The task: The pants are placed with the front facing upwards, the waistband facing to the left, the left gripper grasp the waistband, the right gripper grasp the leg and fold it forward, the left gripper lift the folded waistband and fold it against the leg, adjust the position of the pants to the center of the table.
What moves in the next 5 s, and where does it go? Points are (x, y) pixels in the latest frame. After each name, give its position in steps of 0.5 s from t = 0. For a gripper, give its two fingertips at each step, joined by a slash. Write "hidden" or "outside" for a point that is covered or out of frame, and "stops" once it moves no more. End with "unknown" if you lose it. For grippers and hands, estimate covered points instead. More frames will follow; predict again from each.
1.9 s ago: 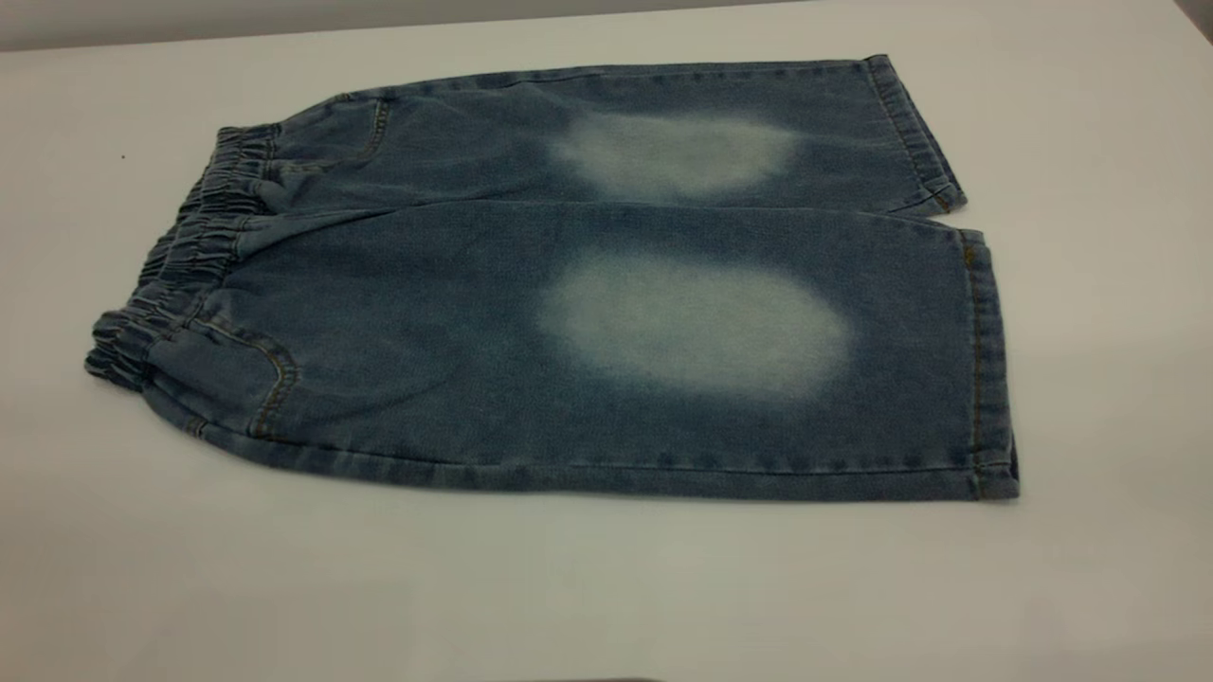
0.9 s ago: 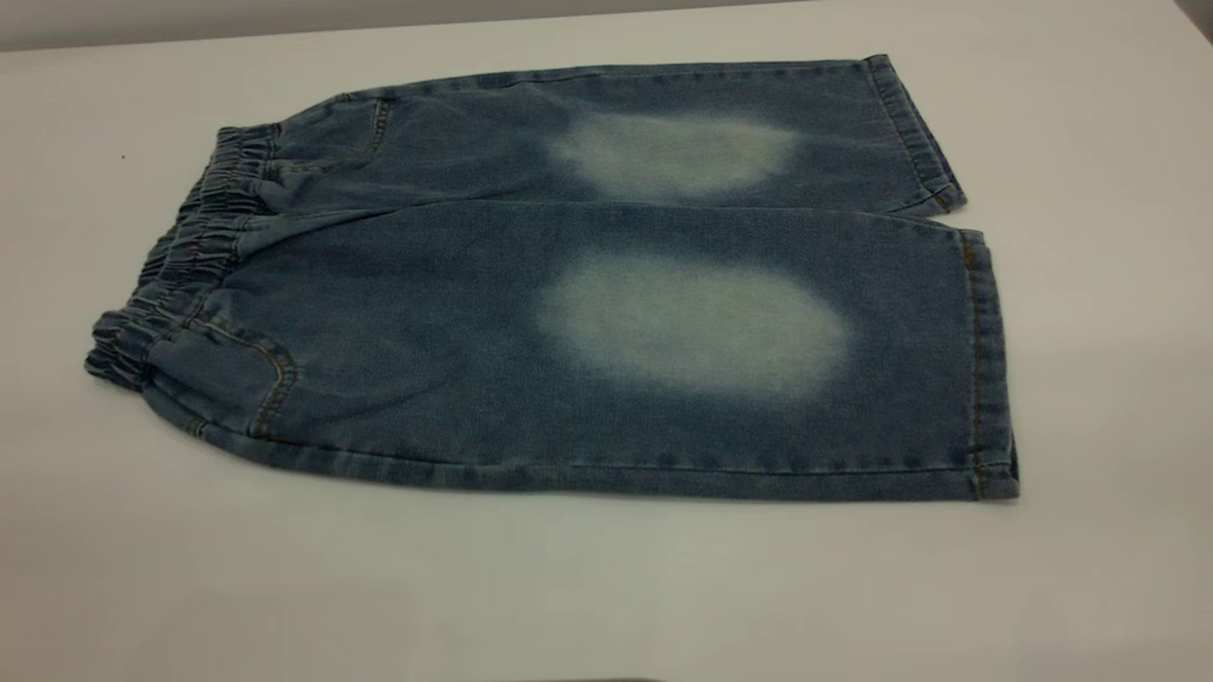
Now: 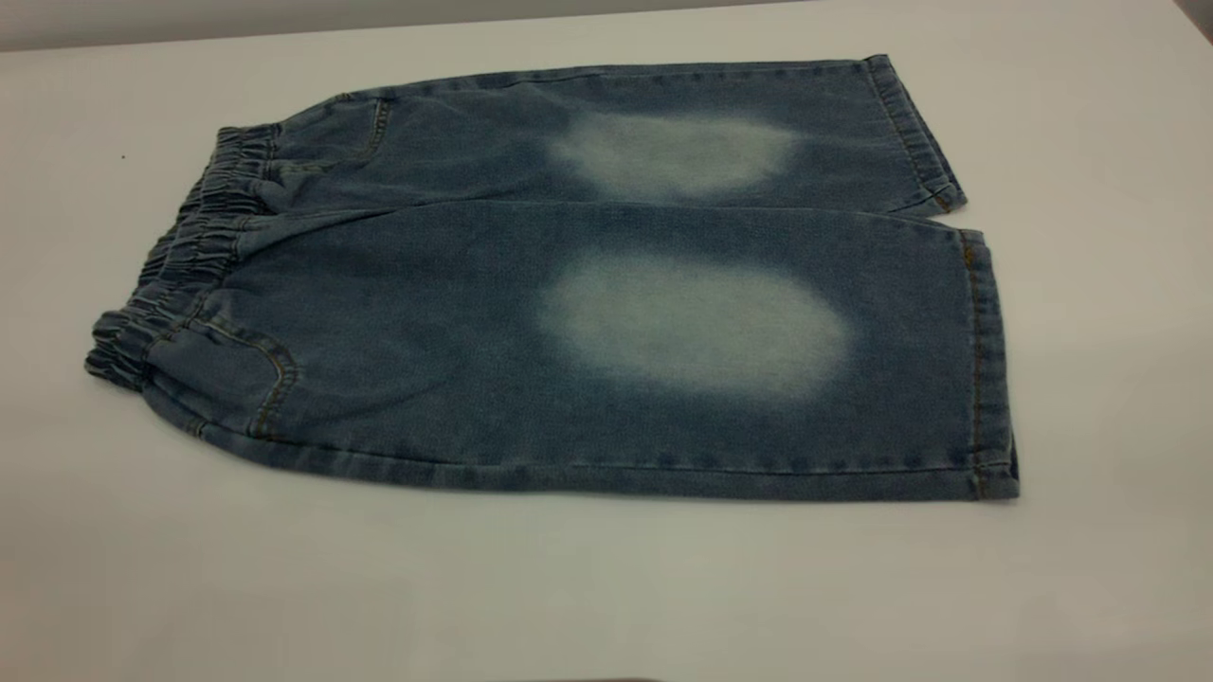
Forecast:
left gripper: outside outside outside outside outside outside (137, 332)/(66, 374) (158, 360)/(104, 390) (157, 333)/(127, 353) (129, 270)/(106, 286) (121, 252)/(100, 267)
right gripper: outside outside outside outside outside outside outside outside outside (1147, 95)/(1211, 125) (1032, 272)/(1154, 292)

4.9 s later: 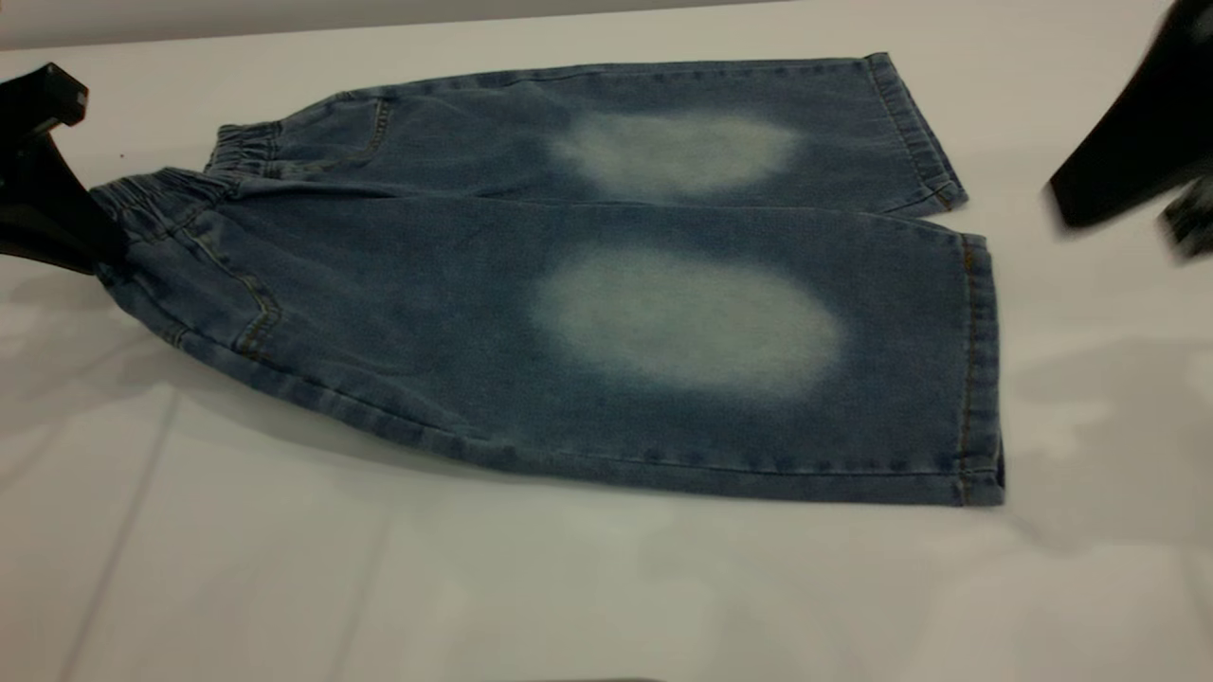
blue denim pants: (589, 271) (589, 271) (589, 271) (589, 271) (586, 270) (557, 243) (549, 187) (536, 168) (520, 164) (526, 149) (530, 146)
left gripper: (121, 252)/(100, 267) (121, 252)/(100, 267) (121, 252)/(100, 267) (121, 252)/(100, 267) (121, 252)/(100, 267) (127, 225)/(105, 242) (121, 157)/(100, 174) (103, 92)/(86, 109) (122, 79)/(103, 98) (176, 74)/(158, 88) (224, 75)/(207, 87)
right gripper: (1063, 214)/(1185, 246) (938, 446)/(1061, 431) (927, 461)/(1046, 445) (905, 493)/(1017, 467) (914, 485)/(967, 478) (931, 355)/(947, 363) (977, 141)/(991, 156) (942, 81)/(955, 98) (895, 61)/(908, 76) (869, 35)/(881, 49) (865, 37)/(877, 49)

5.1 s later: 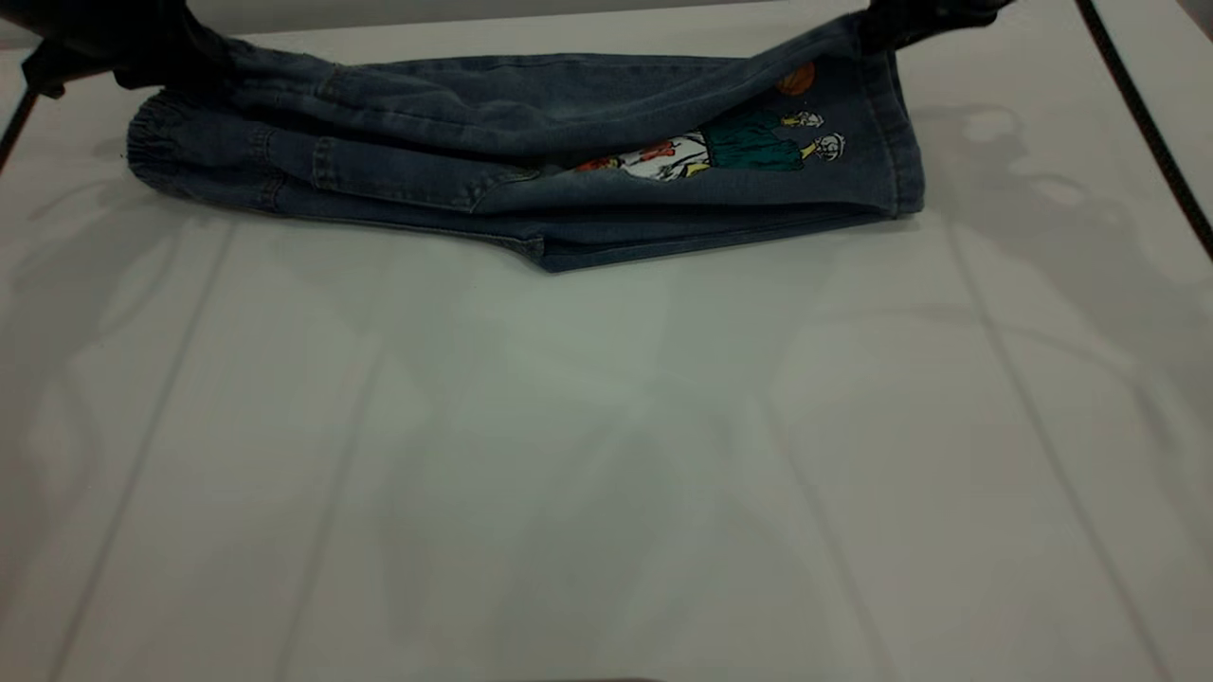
blue denim pants: (531, 146) (531, 146) (528, 143) (527, 142) (527, 142) (527, 142) (523, 136) (519, 131) (516, 125) (549, 124) (582, 123)
left gripper: (231, 76)/(214, 87) (235, 94)/(214, 109) (235, 35)/(164, 40) outside (142, 119)/(55, 133) (195, 133)/(125, 150) outside outside outside outside outside
right gripper: (864, 38)/(877, 49) (880, 47)/(896, 57) (808, 41)/(872, 51) (730, 33)/(813, 54) (684, 53)/(766, 74) (663, 63)/(745, 85) outside outside outside outside outside

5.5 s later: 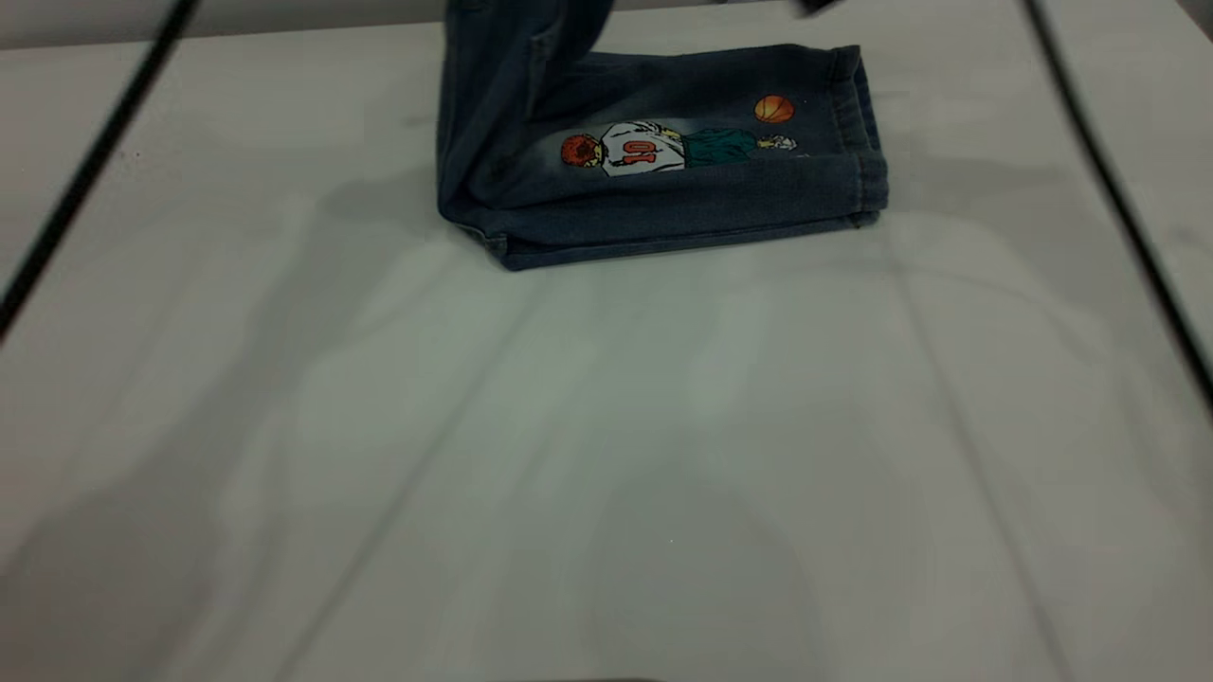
blue denim pants: (616, 121) (648, 124) (681, 126) (713, 129) (716, 130) (718, 131) (690, 158) (658, 188) (640, 206) stops
left gripper: outside outside outside outside outside (722, 114)/(644, 81) (693, 150)/(613, 126) (660, 190)/(577, 174) (644, 215)/(555, 205) (654, 216)/(555, 209) (683, 111)/(580, 98)

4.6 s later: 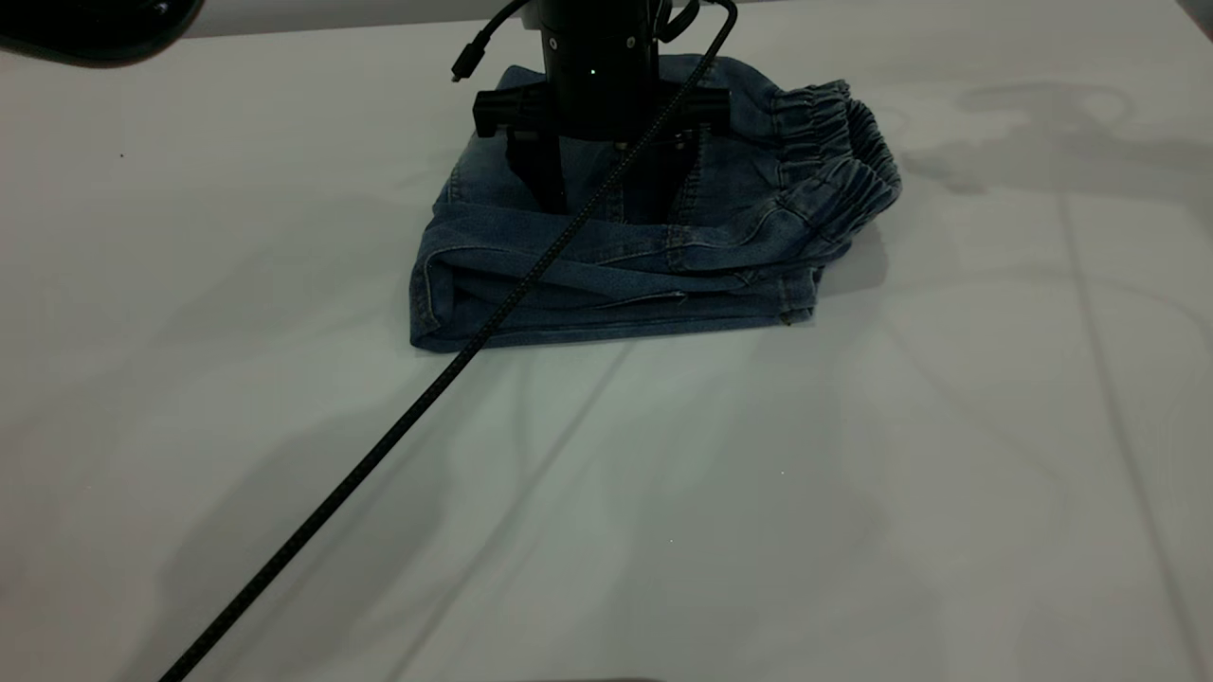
left gripper: (656, 216)/(555, 210) (690, 85)/(586, 70) outside outside outside outside outside outside outside outside outside

